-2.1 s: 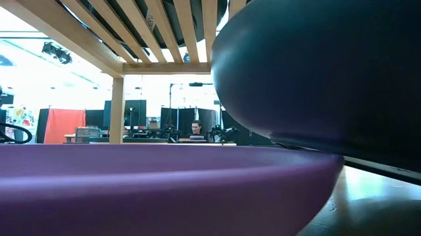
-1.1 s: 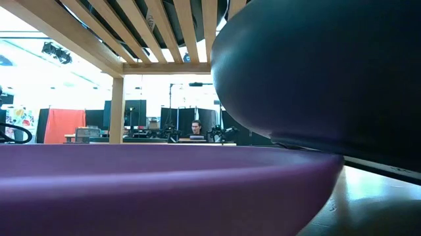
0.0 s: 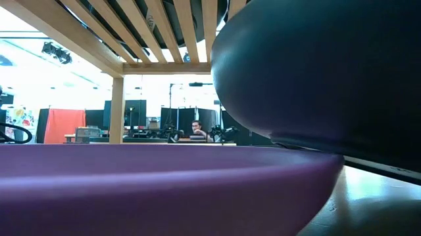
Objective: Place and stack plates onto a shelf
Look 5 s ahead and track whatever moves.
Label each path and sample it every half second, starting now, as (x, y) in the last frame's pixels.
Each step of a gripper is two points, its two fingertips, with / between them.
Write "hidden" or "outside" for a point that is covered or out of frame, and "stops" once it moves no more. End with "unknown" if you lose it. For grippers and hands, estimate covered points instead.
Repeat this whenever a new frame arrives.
gripper: outside outside outside outside outside (128, 90)/(132, 83) (126, 116)/(130, 111) (118, 131)/(124, 127) (121, 136)/(127, 134) (124, 141)/(129, 140) (126, 142)/(130, 141)

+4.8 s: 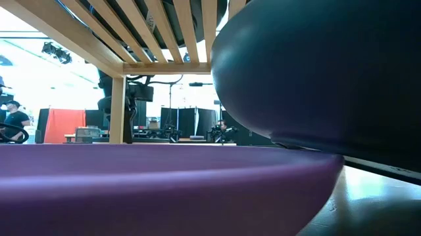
dark green plate: (130, 141) (132, 138) (141, 125) (161, 96) (182, 77) (201, 55) hidden hidden hidden hidden hidden
gripper: (126, 144)/(130, 143) (126, 140)/(130, 138) (139, 116)/(143, 115) (160, 85)/(163, 84) (179, 68)/(182, 66) (196, 45)/(199, 43) outside outside outside outside outside

